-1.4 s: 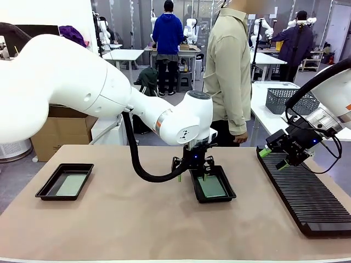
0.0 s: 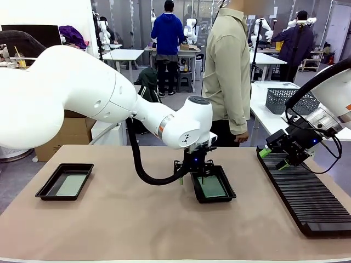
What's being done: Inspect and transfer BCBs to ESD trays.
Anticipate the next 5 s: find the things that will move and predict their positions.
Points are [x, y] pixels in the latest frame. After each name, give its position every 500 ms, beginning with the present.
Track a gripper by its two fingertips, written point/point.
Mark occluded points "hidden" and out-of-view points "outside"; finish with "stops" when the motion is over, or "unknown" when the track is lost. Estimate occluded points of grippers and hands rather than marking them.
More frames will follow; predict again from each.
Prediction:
black tray with green circuit board: [212, 184] [211, 184] [210, 185] [210, 185] [211, 185] [209, 185] [200, 183] [182, 182] [165, 180] [143, 179] [124, 179]
robot's left gripper: [197, 184]/[191, 184] [194, 185]/[193, 185] [195, 184]/[194, 184] [195, 184]/[194, 184] [195, 184]/[194, 184] [195, 184]/[194, 184] [187, 180]/[186, 180] [171, 178]/[170, 178] [152, 176]/[151, 176] [129, 176]/[129, 176] [110, 175]/[109, 175]

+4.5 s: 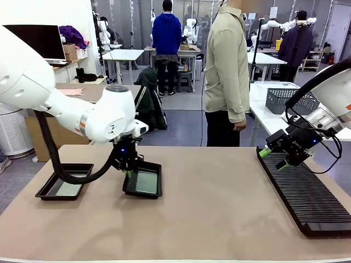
black tray with green circuit board: [143, 179] [124, 179] [113, 179] [111, 180] [110, 181] stops
robot's left gripper: [129, 176]/[129, 176] [110, 175]/[109, 175] [99, 176]/[98, 176] [96, 177]/[96, 177] [97, 180]/[92, 180] [102, 179]/[87, 178] [103, 173]/[88, 173] [107, 165]/[83, 163] [104, 157]/[79, 155] [103, 150]/[77, 149] [102, 147]/[76, 146]

